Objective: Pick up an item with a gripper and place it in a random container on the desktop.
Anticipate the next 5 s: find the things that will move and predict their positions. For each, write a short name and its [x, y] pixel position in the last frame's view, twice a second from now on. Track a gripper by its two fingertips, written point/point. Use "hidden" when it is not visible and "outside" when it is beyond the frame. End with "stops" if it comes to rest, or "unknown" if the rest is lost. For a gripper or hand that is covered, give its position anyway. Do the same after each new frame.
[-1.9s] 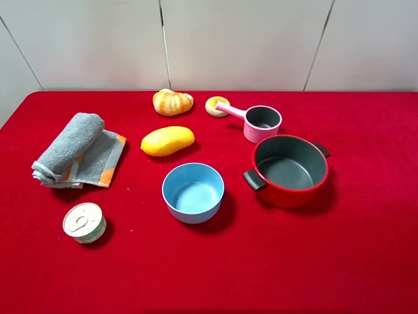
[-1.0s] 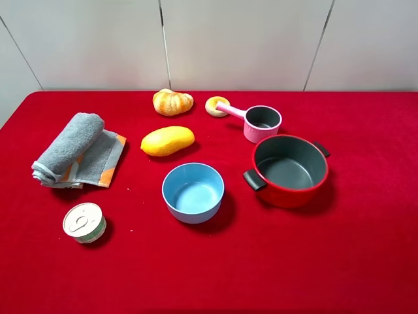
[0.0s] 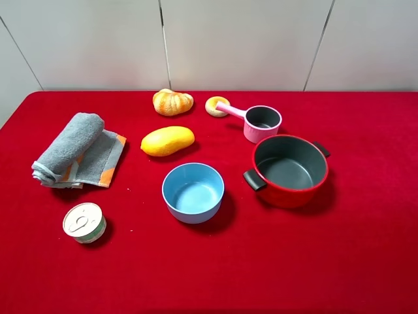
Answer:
black robot gripper: outside outside outside outside [374, 80]/[370, 67] [307, 59]/[301, 47] [244, 45]/[238, 35] [211, 46]/[204, 37] [184, 50]/[177, 42] [162, 57]/[156, 50] [158, 72]/[151, 64]

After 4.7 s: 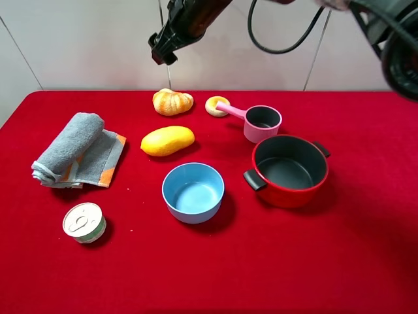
croissant: [173, 103] [173, 103] [173, 103] [173, 103] [173, 103] [173, 103] [173, 103] [173, 102] [174, 101] [174, 96] [172, 76]
black robot gripper: [159, 64]/[152, 57] [157, 78]/[150, 70] [155, 92]/[149, 84] [159, 104]/[152, 94] [161, 116]/[153, 106] [161, 122]/[156, 111] [161, 122]/[158, 109] [161, 122]/[161, 106] [161, 121]/[163, 105] [161, 116]/[163, 100] [159, 97]/[161, 80]

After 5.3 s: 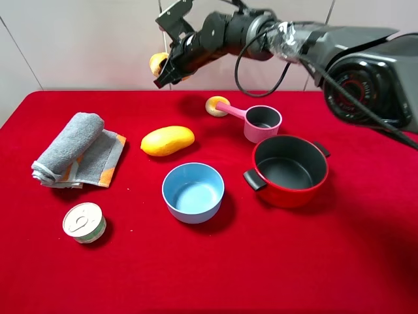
croissant: [170, 67] [187, 67] [209, 70] [253, 88] [272, 111] [281, 130] [290, 150] [289, 160] [288, 163] [287, 167] [287, 171]
black robot gripper: [158, 87]/[161, 71] [176, 85]/[179, 68] [198, 86]/[201, 67] [243, 105]/[245, 84] [257, 132]/[264, 109] [269, 150]/[273, 128] [280, 169]/[282, 147] [277, 179]/[281, 157] [275, 182]/[279, 160] [273, 182]/[275, 163] [272, 181]/[270, 166]

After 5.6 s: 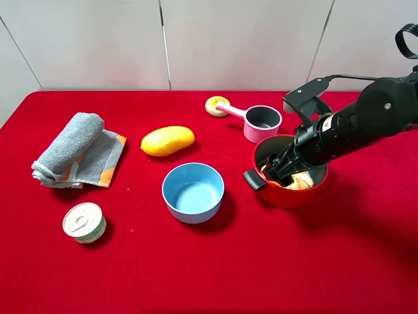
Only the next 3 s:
black robot gripper: [271, 181]/[265, 169] [286, 184]/[279, 173] [300, 187]/[294, 177] [330, 197]/[323, 186] [379, 222]/[371, 207] [408, 249]/[402, 231] outside

